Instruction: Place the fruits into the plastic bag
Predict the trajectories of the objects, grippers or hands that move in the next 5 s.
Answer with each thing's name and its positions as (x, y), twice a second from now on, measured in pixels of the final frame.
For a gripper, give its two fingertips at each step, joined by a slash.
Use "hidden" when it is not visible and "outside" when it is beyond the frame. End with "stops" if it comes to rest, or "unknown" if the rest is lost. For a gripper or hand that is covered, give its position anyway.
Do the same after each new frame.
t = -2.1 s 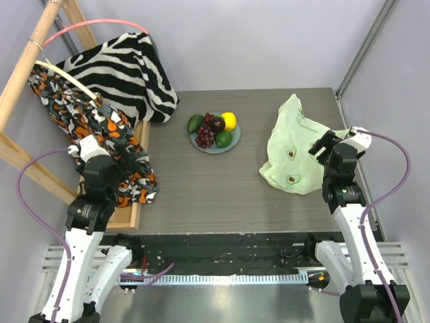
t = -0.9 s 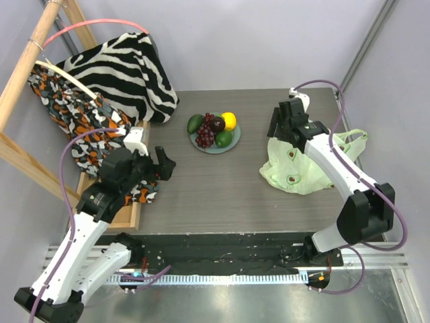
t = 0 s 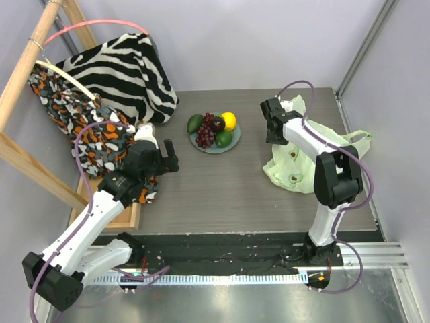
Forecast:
light green plastic bag: (307, 152) (295, 150) (276, 148) (268, 155) (267, 157) (267, 158) (266, 159) (258, 159) (251, 164) (246, 172) (234, 166)
robot's left gripper: (152, 161)/(176, 158) (170, 142)/(194, 139) (198, 135)/(218, 130) (212, 123)/(229, 116) (221, 117)/(236, 109) (232, 118)/(242, 115) (234, 119)/(234, 119) (234, 116)/(234, 116) (229, 129)/(229, 129) (231, 129)/(231, 129) (229, 105)/(229, 105)
robot's right gripper: (275, 142)/(281, 143) (275, 131)/(275, 131) (261, 157)/(261, 157) (259, 165)/(259, 165) (259, 170)/(259, 170) (260, 173)/(260, 173) (257, 166)/(269, 166) (255, 117)/(272, 120) (259, 88)/(272, 95) (230, 113)/(238, 116) (233, 132)/(241, 134)

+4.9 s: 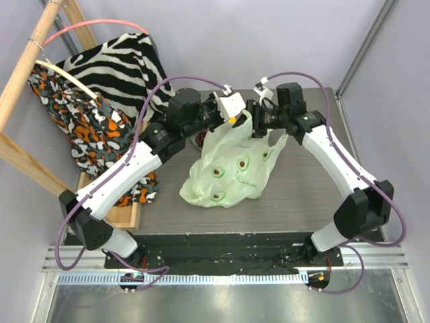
light green plastic bag: (232, 165) (242, 168) (231, 166) (226, 160) (229, 162) (236, 172) (243, 172) (253, 170) (247, 172) (249, 168) (246, 180)
robot's left gripper: (230, 107)/(230, 108) (226, 107)/(226, 108) (228, 97)/(228, 97) (216, 102)/(216, 102) (205, 121)/(206, 121) (208, 124)/(208, 124) (212, 128)/(212, 128) (218, 128)/(219, 128) (212, 109)/(232, 124) (183, 109)/(204, 111) (212, 117)/(225, 105)
robot's right gripper: (228, 133)/(236, 135) (236, 156)/(244, 158) (242, 172)/(257, 176) (269, 166)/(290, 172) (248, 153)/(265, 155) (242, 139)/(256, 143) (243, 121)/(249, 127) (233, 128)/(235, 129) (234, 128)/(234, 128) (238, 120)/(238, 120) (227, 136)/(227, 136)

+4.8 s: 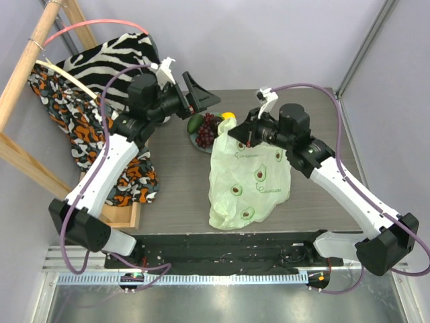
light green plastic bag: (247, 176) (244, 185) (238, 174) (233, 161) (228, 151) (220, 159) (210, 168) (203, 176) (198, 178) (198, 172) (198, 172)
robot's left gripper: (207, 107)/(220, 99) (216, 128)/(229, 116) (226, 134)/(236, 124) (238, 119)/(238, 119) (238, 98)/(238, 98) (219, 125)/(219, 125) (211, 139)/(211, 139) (210, 139)/(210, 139) (194, 137)/(194, 137) (187, 136)/(187, 136) (186, 136)/(187, 136)
robot's right gripper: (230, 131)/(230, 131) (226, 134)/(226, 134) (221, 136)/(221, 136) (222, 132)/(223, 132) (222, 131)/(237, 123) (235, 107)/(247, 107) (224, 125)/(229, 126) (220, 143)/(224, 143) (213, 143)/(221, 143) (221, 108)/(235, 109) (214, 115)/(229, 116)

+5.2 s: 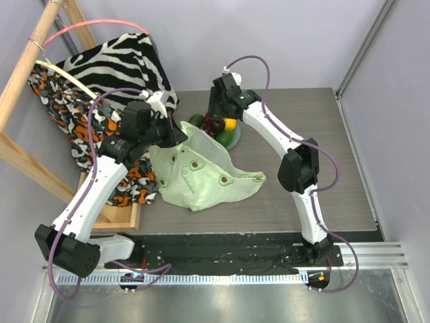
dark purple round fruit: (217, 124) (217, 124) (217, 124) (217, 124) (217, 123) (216, 121) (216, 115) (212, 122) (200, 144) (187, 161) hidden
robot's left gripper: (186, 136)/(186, 136) (186, 138)/(186, 138) (186, 139)/(186, 139) (186, 139)/(186, 139) (186, 140)/(186, 140) (186, 140)/(186, 140) (187, 140)/(187, 140) (186, 134)/(186, 134) (186, 133)/(186, 133) (185, 127)/(185, 127) (178, 117)/(178, 117)
robot's right gripper: (212, 113)/(227, 115) (213, 120)/(229, 123) (212, 121)/(227, 125) (211, 122)/(227, 125) (211, 121)/(225, 125) (210, 120)/(224, 124) (211, 110)/(226, 114) (211, 122)/(226, 123) (198, 144)/(210, 142) (185, 163)/(195, 160) (188, 168)/(200, 165)

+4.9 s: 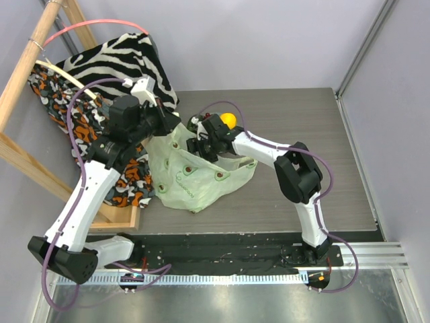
light green plastic bag: (194, 170) (199, 168) (202, 174) (199, 177) stops
robot's left gripper: (179, 118)/(179, 118) (172, 127)/(172, 127) (173, 140)/(173, 140) (174, 140)/(174, 140) (173, 143)/(173, 143) (166, 144)/(166, 144) stops
robot's right gripper: (188, 169)/(199, 166) (196, 167)/(209, 163) (198, 174)/(211, 168) (195, 176)/(209, 170) (200, 157)/(213, 155) (209, 142)/(221, 143) (220, 118)/(235, 119) (219, 119)/(236, 119) (218, 118)/(236, 118) (221, 118)/(239, 119) (220, 119)/(238, 121)

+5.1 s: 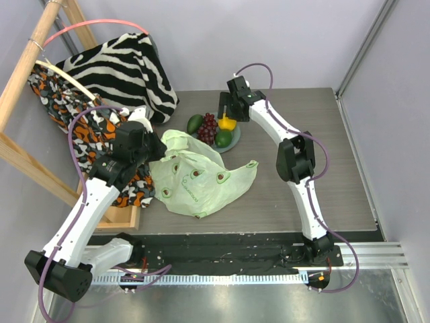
light green plastic bag: (197, 176) (197, 176) (197, 176) (197, 176) (197, 176) (197, 176) (197, 176) (197, 176) (196, 176) (196, 180) (192, 184)
yellow lemon: (227, 122) (226, 122) (225, 121) (224, 120) (227, 120) (231, 114) (222, 130) (214, 145) (210, 155) (205, 165) hidden
robot's right gripper: (220, 118)/(237, 121) (219, 120)/(236, 122) (218, 119)/(235, 121) (217, 118)/(233, 121) (221, 118)/(237, 120) (225, 110)/(241, 112) (222, 117)/(238, 118) (209, 144)/(223, 143) (204, 157)/(218, 155) (198, 170)/(211, 166) (183, 179)/(195, 175)

